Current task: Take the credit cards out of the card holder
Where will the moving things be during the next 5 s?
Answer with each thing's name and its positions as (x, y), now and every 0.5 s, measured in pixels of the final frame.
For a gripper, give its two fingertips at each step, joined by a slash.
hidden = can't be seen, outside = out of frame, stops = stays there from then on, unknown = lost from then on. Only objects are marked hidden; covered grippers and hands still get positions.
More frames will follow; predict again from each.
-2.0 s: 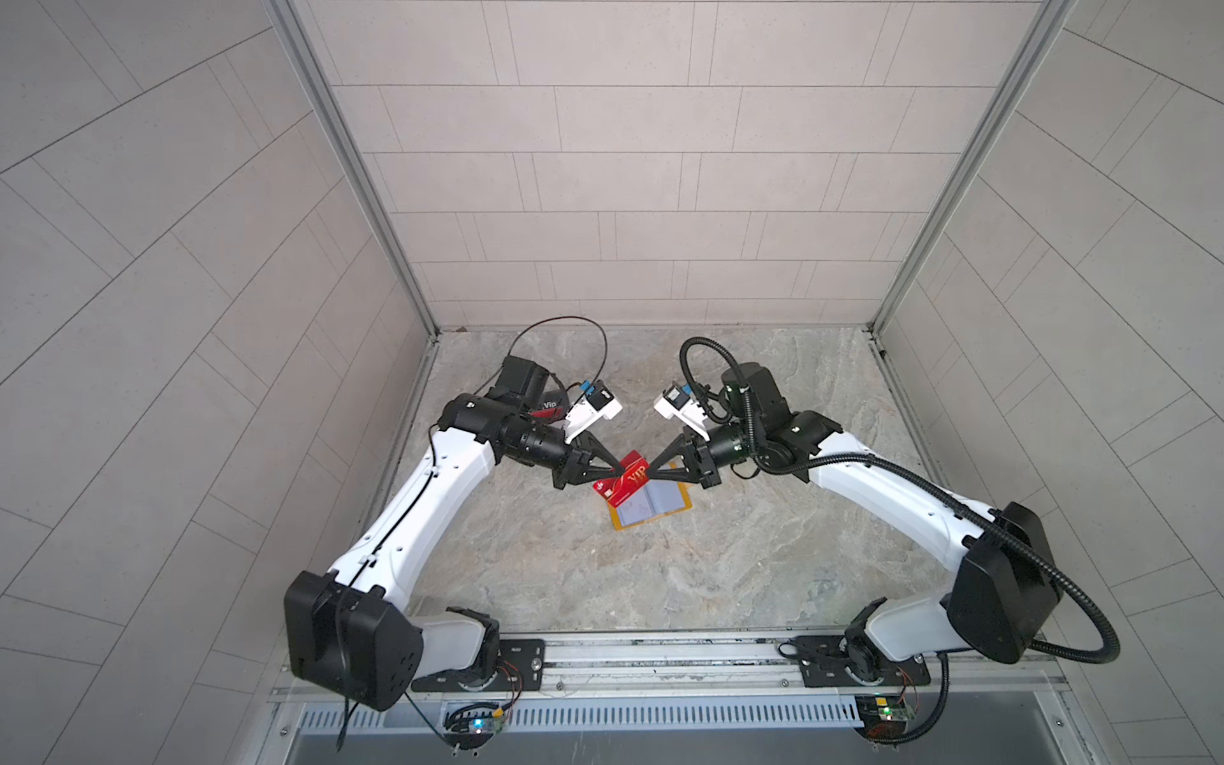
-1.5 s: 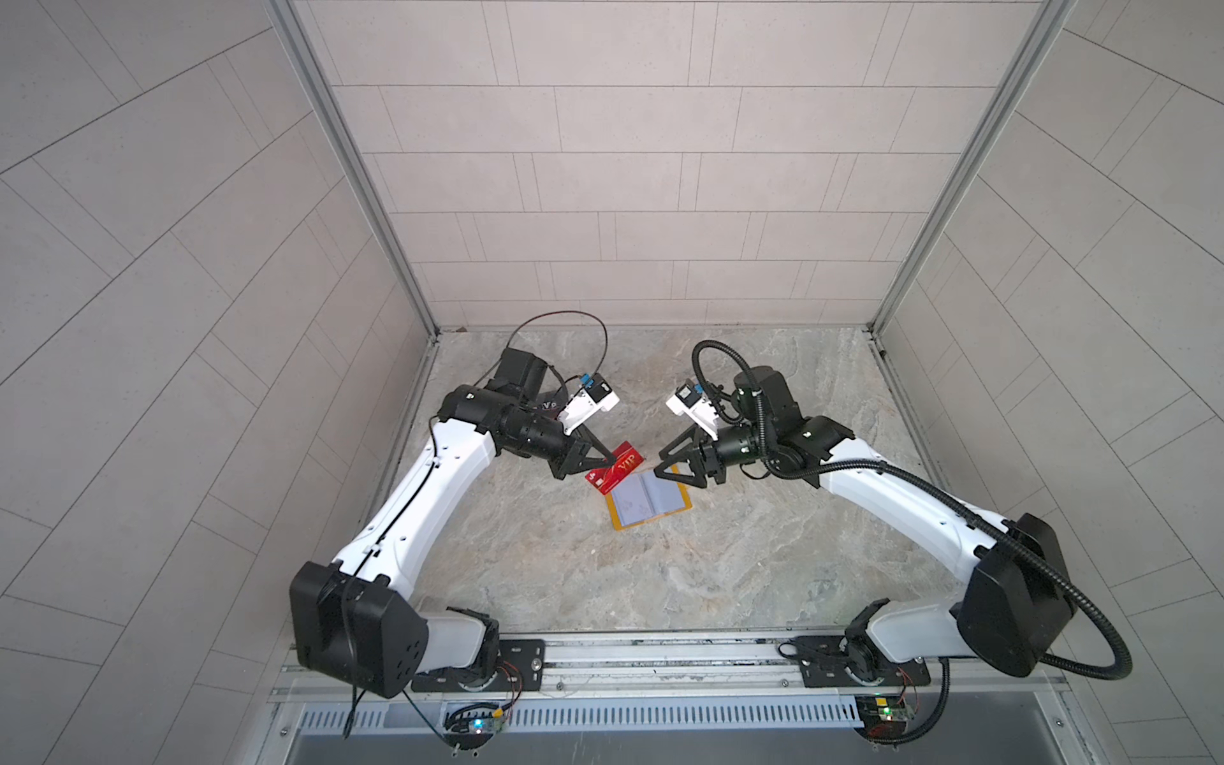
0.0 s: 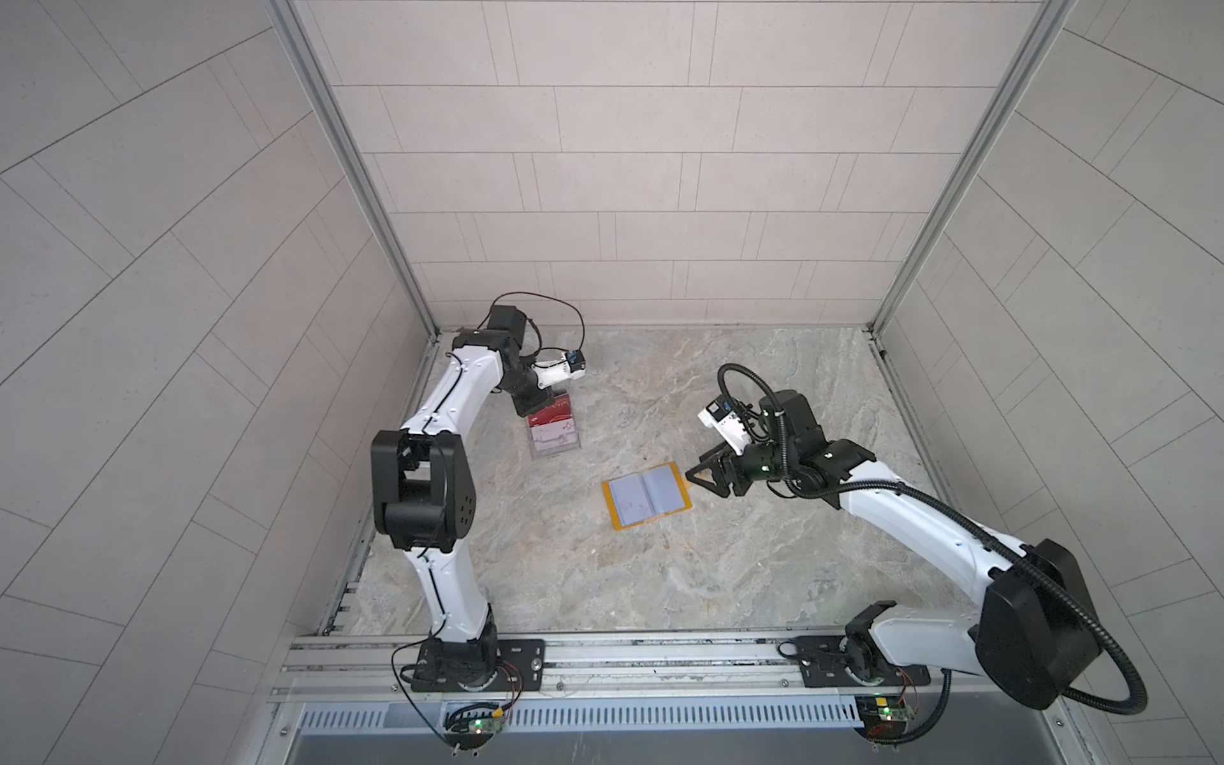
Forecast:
left gripper: (553, 400)/(547, 405) (552, 401)/(546, 406) (551, 402)/(545, 407) (551, 404)/(544, 410) (553, 402)/(541, 411) (558, 386)/(541, 402) (561, 380)/(551, 399) (563, 376)/(562, 398) (581, 428)/(575, 454) (598, 471)/(588, 499) (607, 485)/(598, 512)
right gripper: (700, 457)/(687, 476) (703, 454)/(689, 472) (706, 451)/(692, 469) (706, 451)/(692, 469) (706, 451)/(692, 469) (707, 450)/(692, 467) (705, 451)/(691, 466) (703, 453)/(689, 465) (690, 464)/(679, 474) (676, 473)/(666, 483) (664, 477)/(654, 487)

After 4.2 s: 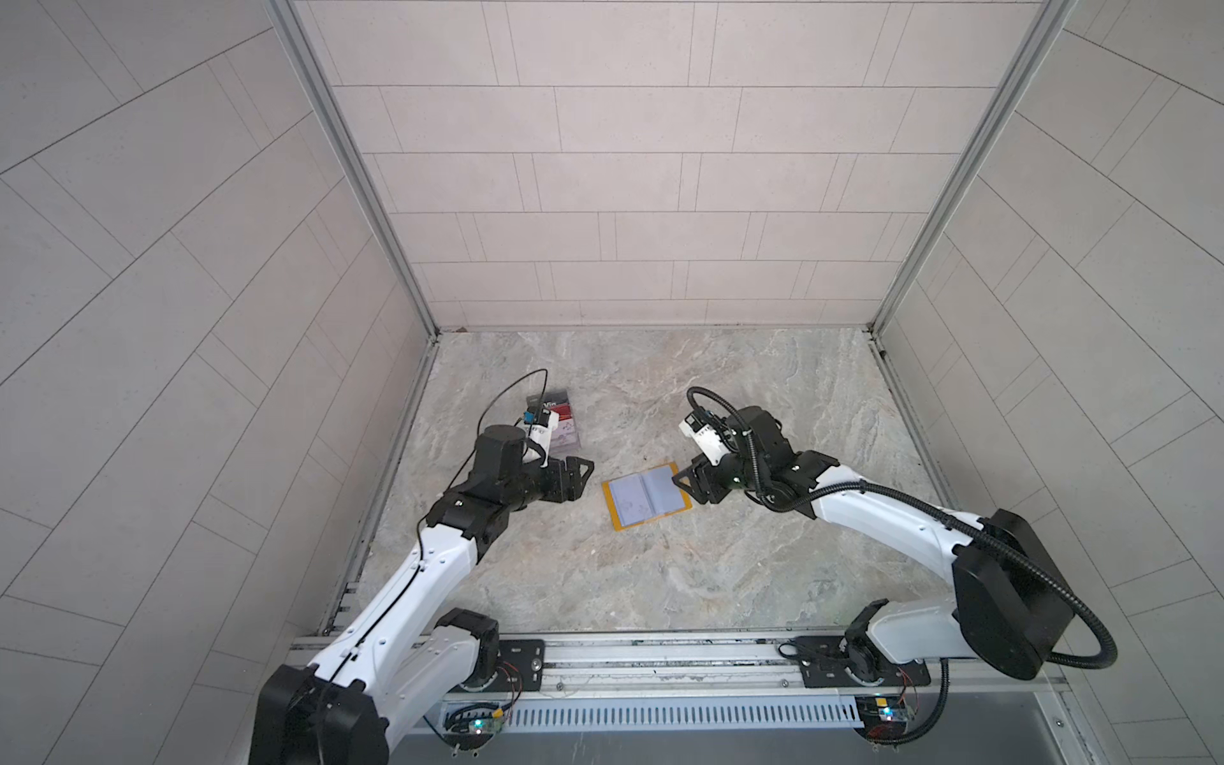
left gripper: (593, 463)/(581, 492) (601, 477)/(592, 504) (608, 489)/(600, 515) (608, 496)/(602, 518) (610, 501)/(605, 516) (612, 501)/(606, 514) (612, 501)/(606, 514) (613, 500)/(607, 514) (618, 493)/(612, 510) (625, 484)/(620, 501) (626, 485)/(620, 501)
right gripper: (683, 470)/(673, 480) (671, 475)/(661, 484) (660, 479)/(651, 489) (650, 484)/(641, 493) (635, 488)/(628, 496) (628, 492)/(621, 501) (624, 493)/(619, 502) (626, 489)/(623, 496) (631, 486)/(627, 493) (633, 485)/(630, 493) (644, 482)/(641, 489)

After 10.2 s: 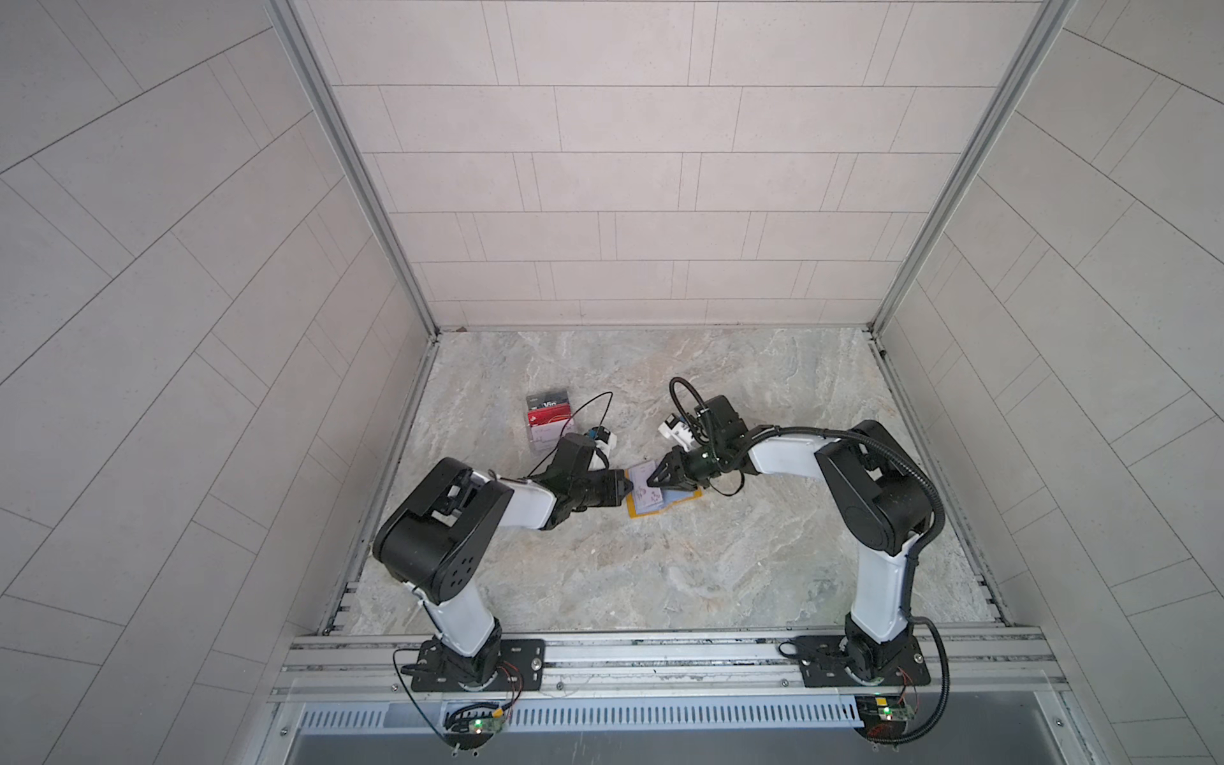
pale pink card: (645, 486) (646, 486) (648, 486) (647, 483) (648, 483) (652, 479) (658, 471) (668, 467) (679, 462) (676, 459) (671, 469)
left gripper: (633, 482)/(627, 495) (635, 482)/(629, 493) (635, 482)/(629, 493) (635, 482)/(629, 493) (635, 482)/(629, 493) (636, 482)/(630, 493) (637, 482)/(631, 494) (639, 485)/(633, 497) (654, 483)/(640, 502) (661, 467)/(635, 489) (662, 469)/(640, 487)
right gripper: (648, 478)/(646, 484) (652, 486)/(650, 492) (654, 486)/(652, 492) (649, 481)/(648, 487) (648, 479)/(646, 485) (653, 474)/(651, 480) (662, 466)/(660, 471) (672, 462)/(670, 468) (684, 460)/(684, 466) (680, 457)/(680, 463) (674, 466)/(675, 471)

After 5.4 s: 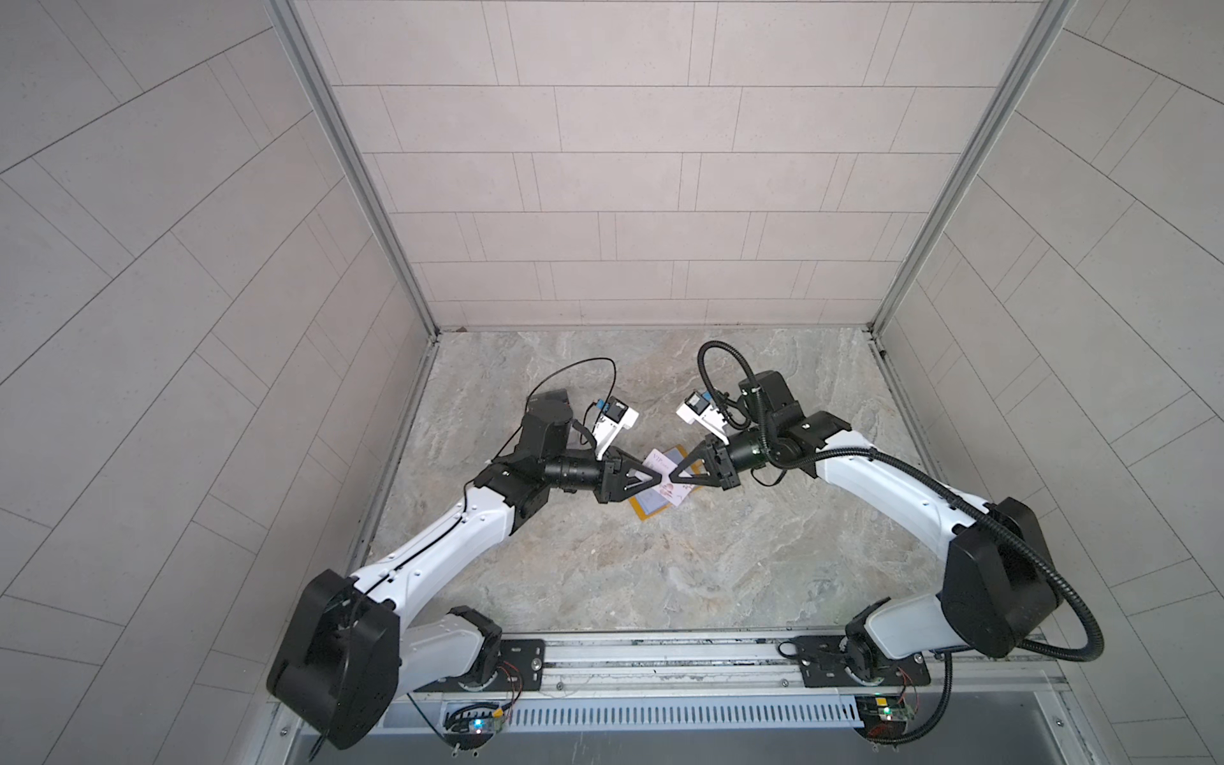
pale pink card: (667, 478) (671, 484) (671, 470) (663, 432) (657, 405) (656, 400) (658, 412) (661, 446) (658, 488) (647, 496) (643, 500)
left gripper: (662, 474)/(646, 488) (665, 480)/(662, 486) (669, 469)/(665, 474) (661, 432)/(658, 438) (655, 405)/(653, 412) (655, 400)/(653, 406) (646, 405)/(652, 416) (634, 429)/(648, 446) (640, 468)/(648, 482) (646, 484)/(644, 492) (643, 490)/(641, 496)
right gripper: (669, 474)/(671, 480) (671, 480)/(673, 486) (688, 457)/(677, 478) (685, 431)/(673, 446) (677, 412)/(671, 421) (669, 406)/(669, 412) (672, 413)/(672, 418) (675, 444)/(675, 449) (671, 480)/(671, 486) (662, 488)/(662, 494) (659, 491)/(660, 496)

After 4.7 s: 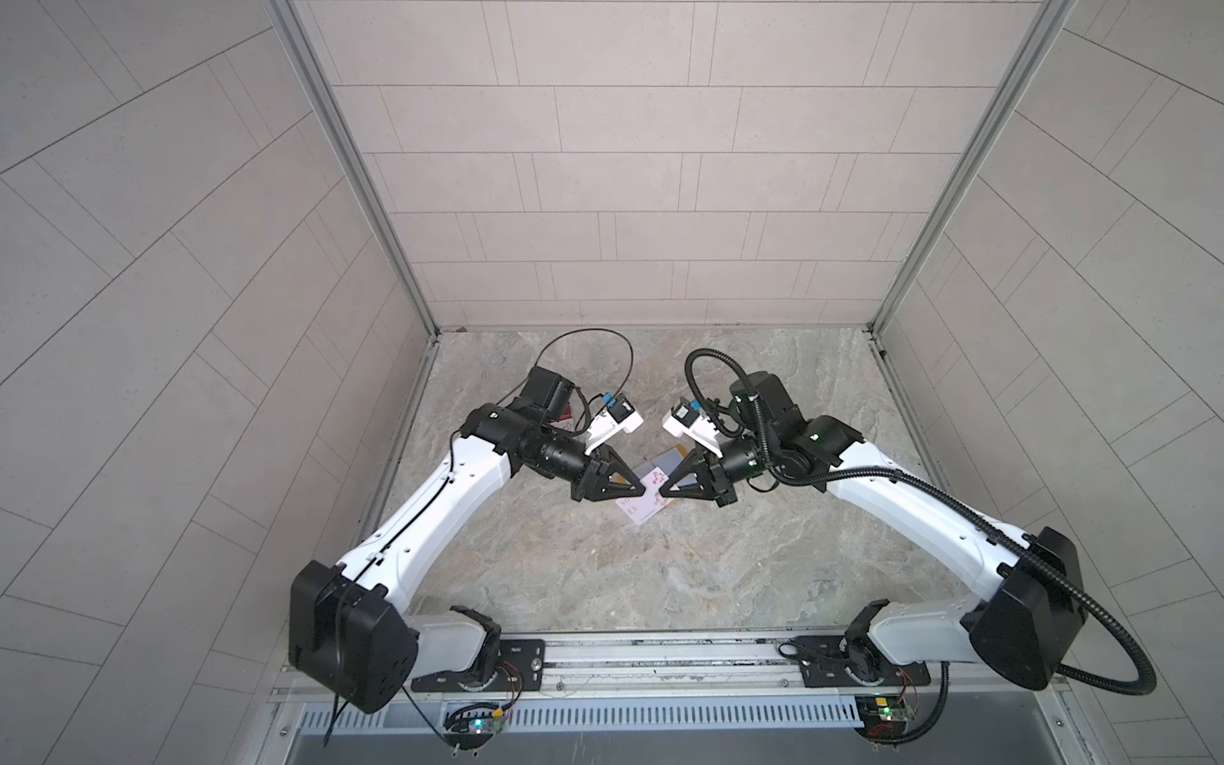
pale pink card: (645, 497) (643, 501) (620, 472) (568, 423) (551, 423) stops
left gripper: (645, 488)/(643, 495) (643, 492)/(641, 497) (620, 465)/(616, 470) (572, 428)/(564, 434) (553, 426)/(545, 432) stops
right gripper: (660, 490)/(660, 495) (658, 492)/(660, 497) (687, 463)/(679, 492) (713, 453)/(696, 480) (723, 451)/(704, 476) stops

